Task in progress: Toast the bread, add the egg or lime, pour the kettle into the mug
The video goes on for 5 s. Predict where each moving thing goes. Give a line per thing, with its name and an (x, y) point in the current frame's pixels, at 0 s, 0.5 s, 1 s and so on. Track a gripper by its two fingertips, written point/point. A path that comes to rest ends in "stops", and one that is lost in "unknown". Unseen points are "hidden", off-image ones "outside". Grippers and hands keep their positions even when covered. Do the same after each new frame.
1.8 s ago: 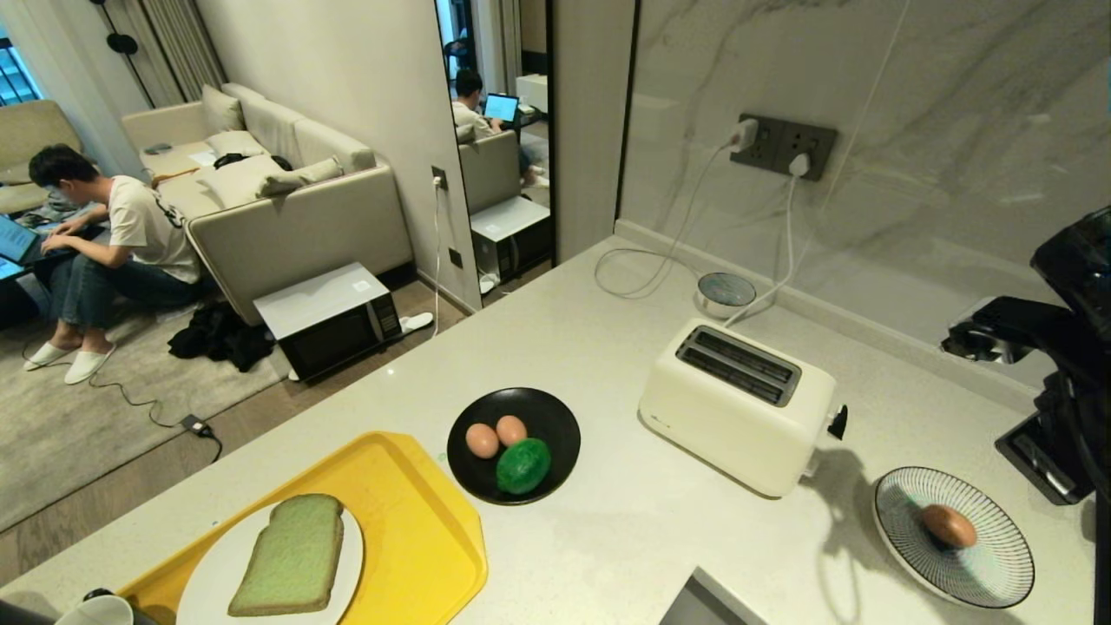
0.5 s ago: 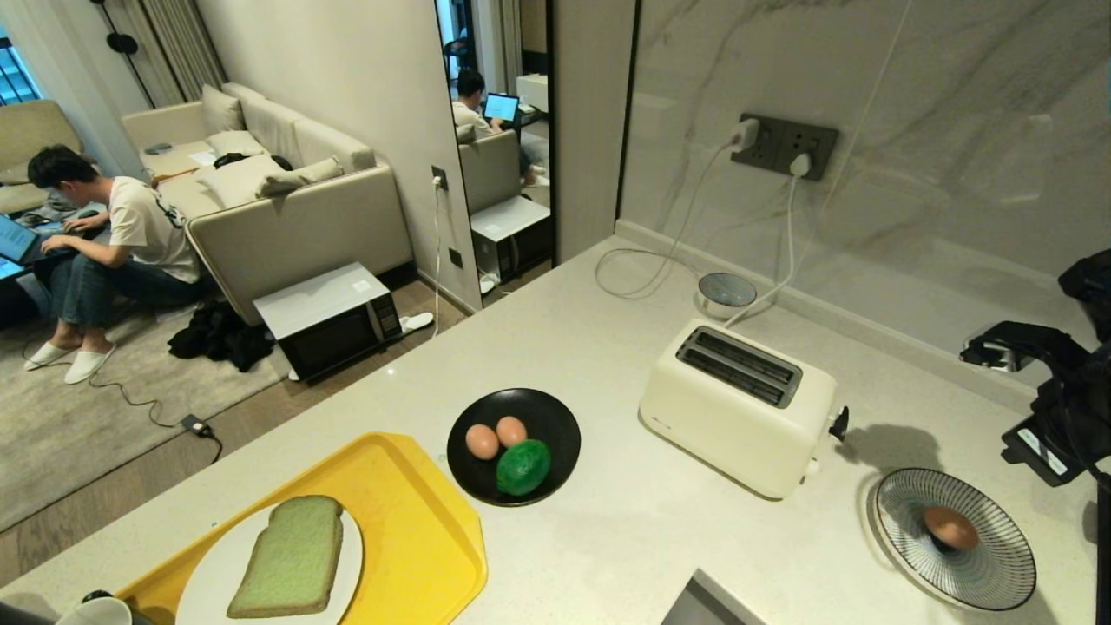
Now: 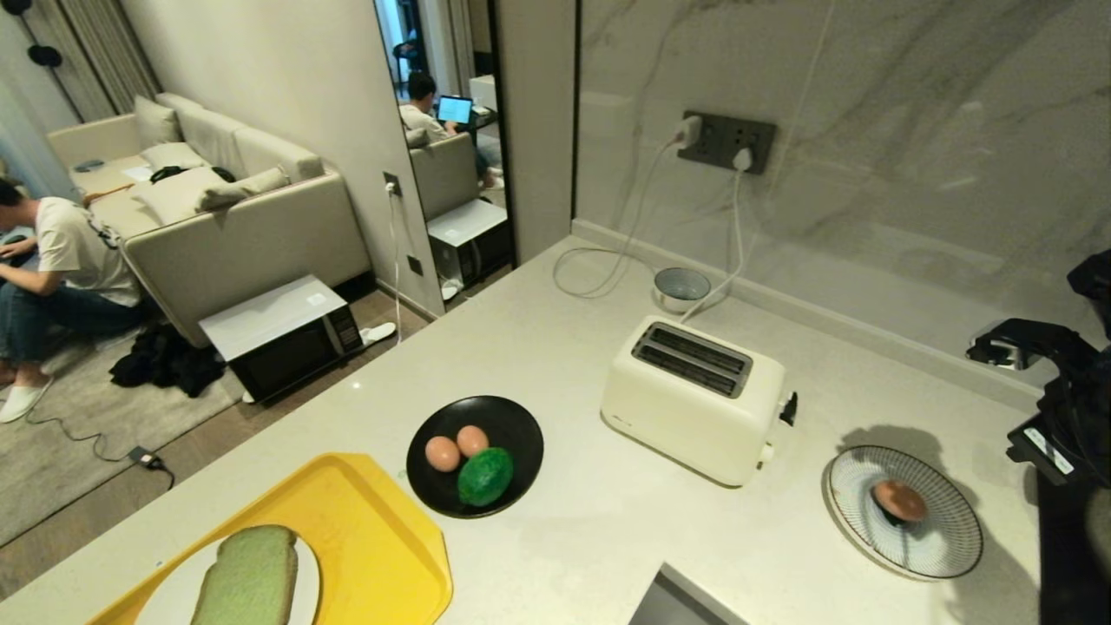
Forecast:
brown egg: (899, 500) (861, 483) stops
striped shallow bowl: (903, 510) (866, 493) stops
robot's right gripper: (1013, 450)/(1014, 449) (1002, 449)/(1003, 448) (992, 454)/(993, 453) (944, 462)/(959, 443) (894, 468)/(922, 428) (863, 484)/(889, 435) (858, 501)/(885, 450) (854, 501)/(881, 449) stops

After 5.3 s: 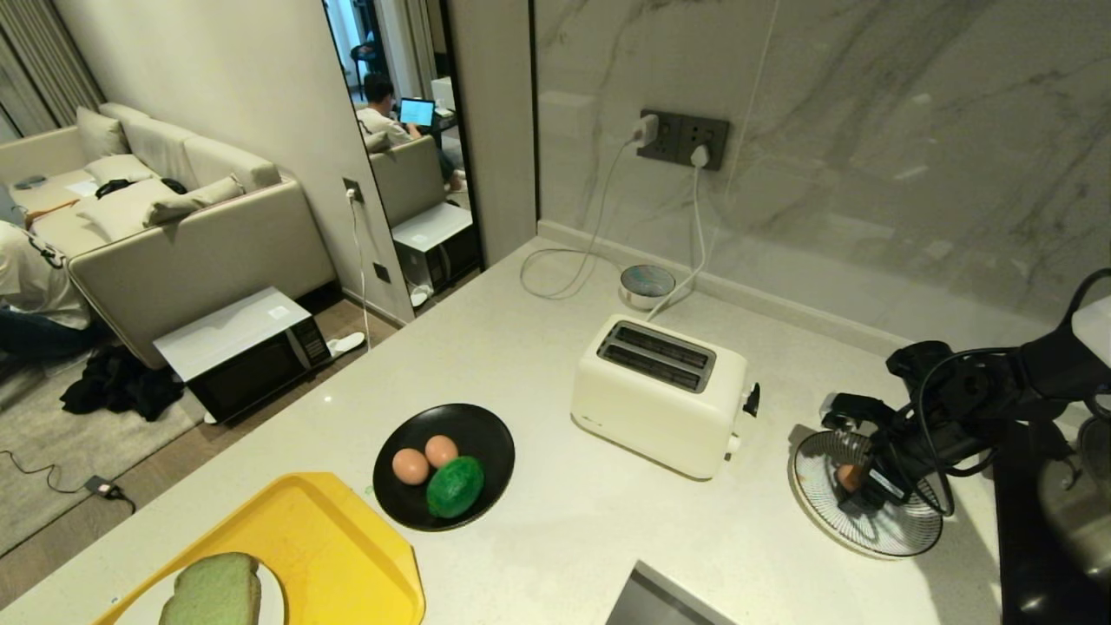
brown egg: (861, 483) (861, 479) (861, 475) (867, 474) (888, 475) (898, 485) (909, 494) (917, 502) stops
robot's right gripper: (847, 501)/(873, 451) (845, 496)/(868, 451) (851, 483)/(862, 463) (852, 475)/(863, 454) (866, 441)/(867, 439) (883, 434)/(883, 433) (893, 454)/(894, 453) (888, 477)/(935, 471) (883, 477)/(956, 478) (864, 479)/(941, 483) (861, 489)/(941, 494)

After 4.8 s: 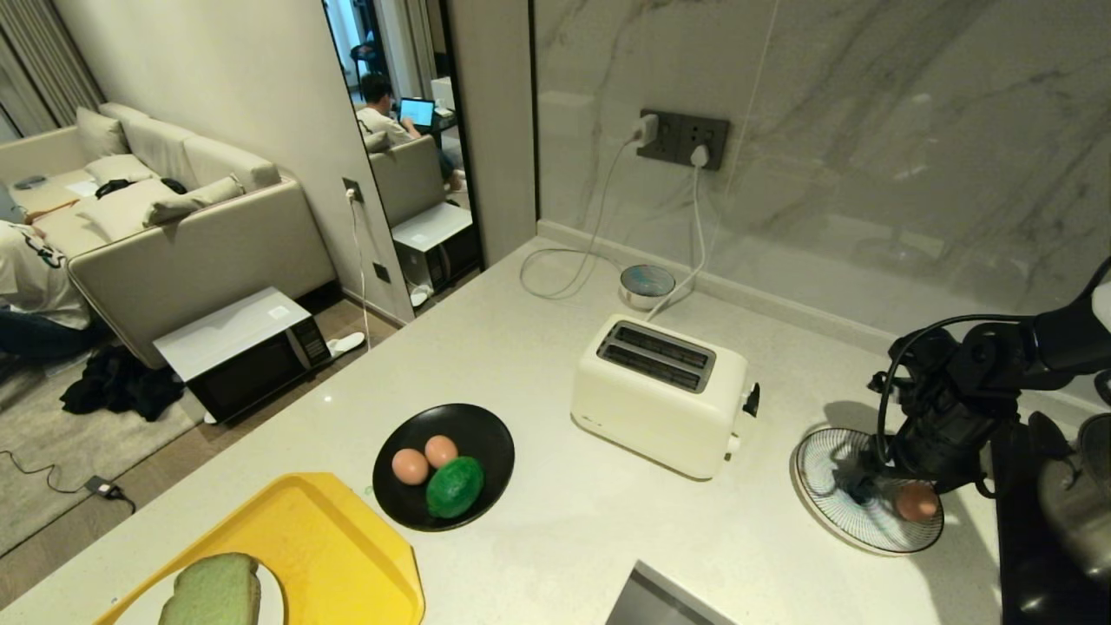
brown egg: (917, 502) (915, 502) (907, 496) (899, 487) (891, 477) (888, 467) (888, 464) (887, 464) (886, 464) (878, 461) (872, 457)
robot's right gripper: (859, 480)/(938, 485) (862, 492)/(944, 498) (853, 491)/(933, 499) (850, 491)/(930, 498) (840, 475)/(914, 481) (838, 459)/(910, 462) (844, 444)/(917, 447) (851, 445)/(922, 447) (842, 450)/(911, 450) (834, 456)/(903, 456) (828, 456)/(895, 453)

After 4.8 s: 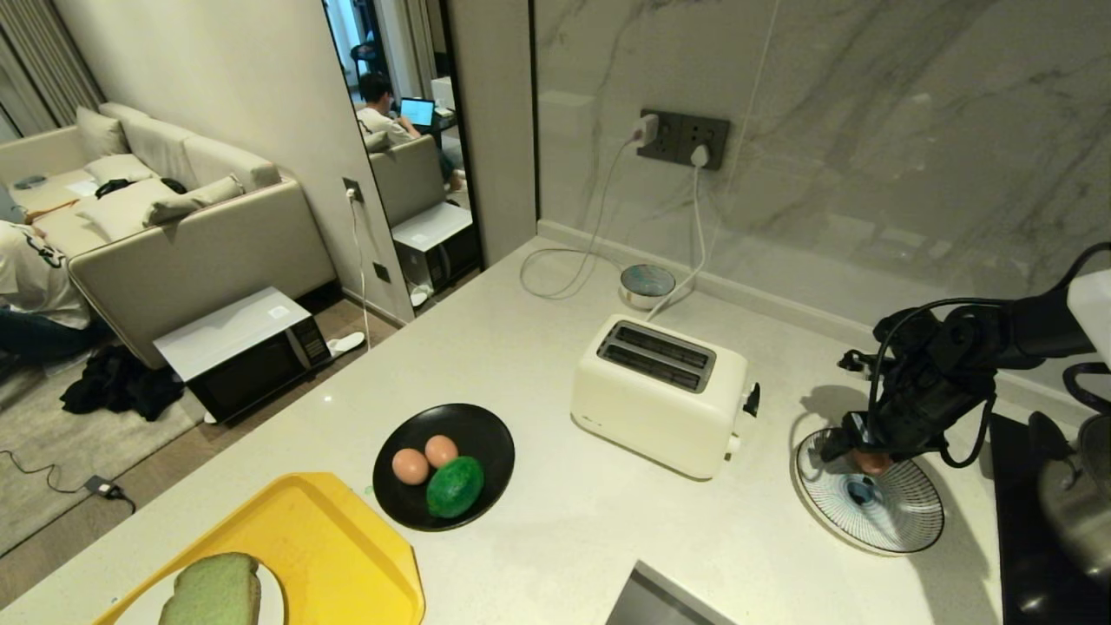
brown egg: (871, 457) (873, 458) (873, 458) (875, 458) (877, 458) (877, 458) (864, 455) (837, 447) stops
robot's right gripper: (828, 455)/(896, 453) (830, 459)/(898, 457) (829, 462)/(897, 461) (827, 454)/(896, 458) (829, 454)/(900, 458) (831, 453)/(901, 457) (848, 456)/(883, 458) (864, 459)/(865, 459) (876, 455)/(877, 455) (888, 454)/(896, 452) (850, 448)/(884, 431)

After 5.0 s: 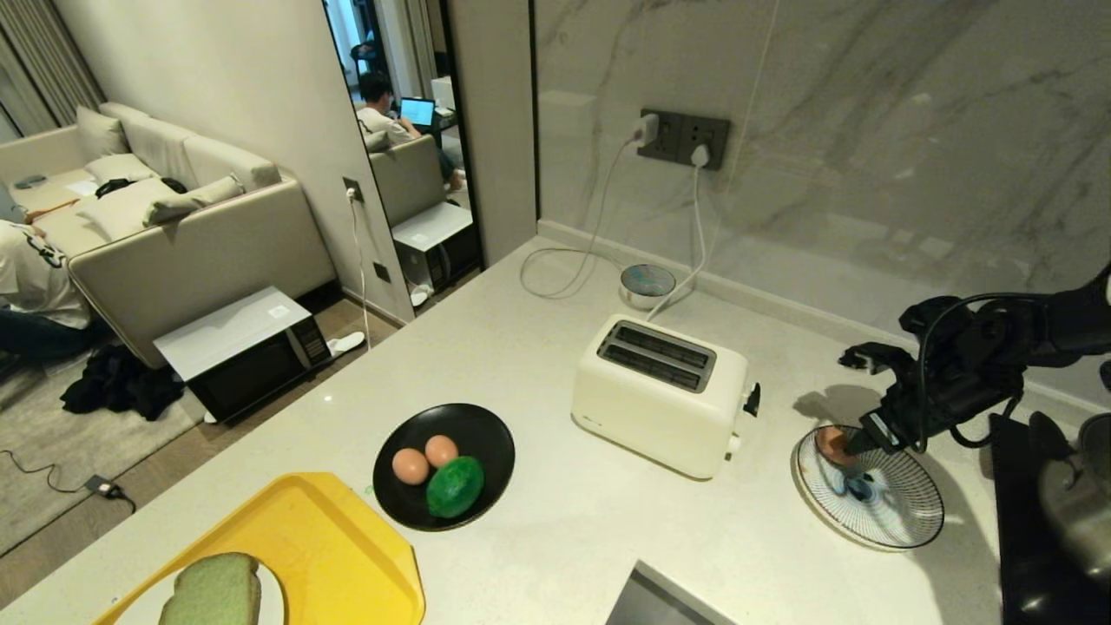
robot's right gripper: (850, 448)/(884, 431) (835, 455)/(876, 433) (819, 455)/(862, 429) (818, 458)/(863, 432) (817, 457)/(862, 431) (815, 456)/(860, 430) (821, 452)/(854, 434) (829, 450)/(847, 439) (834, 446)/(853, 436) (851, 450)/(870, 439) (893, 437)/(893, 437)

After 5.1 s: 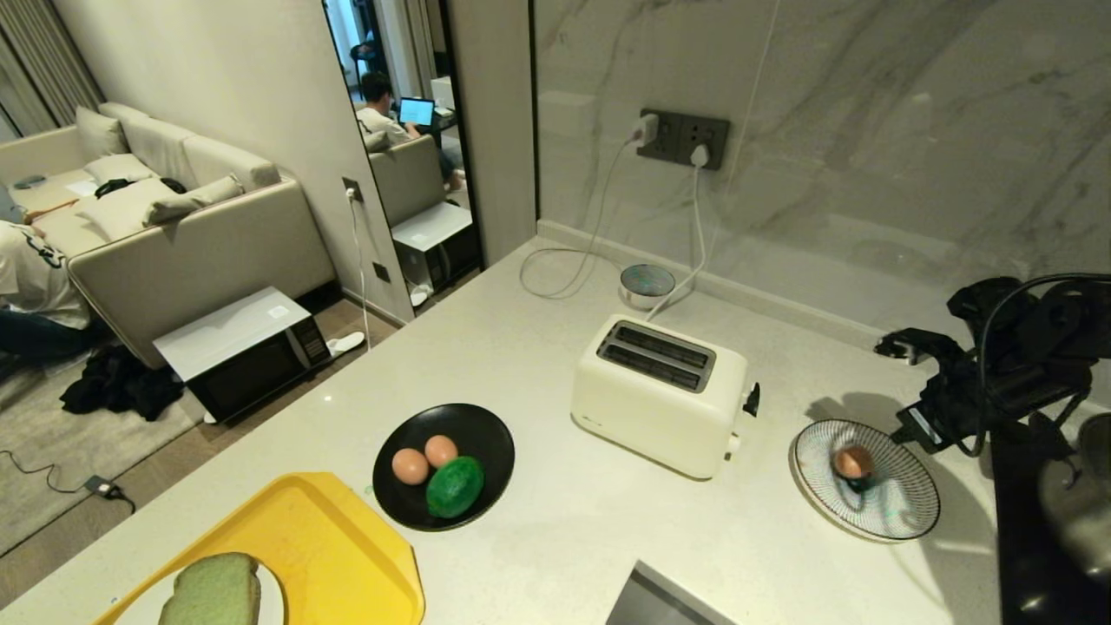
brown egg: (852, 462) (841, 457) (842, 453) (850, 450) (857, 448) (864, 445) (862, 442) stops
robot's right gripper: (897, 435)/(898, 435) (910, 445)/(911, 444) (904, 460)/(905, 459) (896, 462)/(897, 462) (891, 458)/(892, 457) (888, 455)/(889, 454) (886, 455)/(886, 454) (875, 459)/(894, 448) (859, 456)/(901, 438) (849, 455)/(898, 434) (840, 452)/(891, 431)

